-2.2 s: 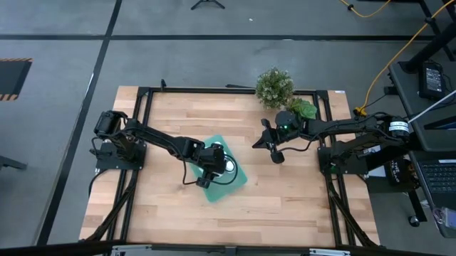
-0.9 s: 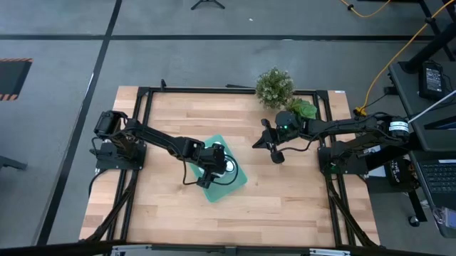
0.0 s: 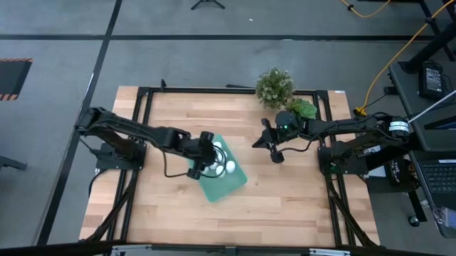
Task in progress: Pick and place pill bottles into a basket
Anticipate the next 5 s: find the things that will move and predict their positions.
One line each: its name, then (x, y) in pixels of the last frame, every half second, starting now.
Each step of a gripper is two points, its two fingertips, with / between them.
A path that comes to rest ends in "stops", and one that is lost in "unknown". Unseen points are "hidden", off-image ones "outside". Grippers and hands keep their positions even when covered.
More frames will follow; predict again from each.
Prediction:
robot's left gripper: (215, 155)/(212, 165) (198, 141)/(198, 142) (190, 128)/(190, 128) (183, 123)/(183, 123) (180, 119)/(180, 119) (179, 118)/(179, 118) (176, 115)/(176, 115) stops
robot's right gripper: (253, 147)/(253, 147) (250, 142)/(250, 141) (249, 143)/(249, 142) (255, 133)/(255, 132) (265, 130)/(264, 129) (275, 127)/(275, 127) (281, 128)/(281, 128) (284, 126)/(284, 125) (283, 127)/(283, 126) (282, 127)/(282, 127) (281, 138)/(281, 138)

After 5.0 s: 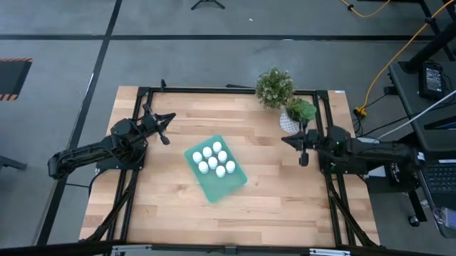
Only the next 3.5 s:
robot's right gripper: (282, 139)/(282, 138) (286, 150)/(286, 150) (287, 155)/(287, 154) stops

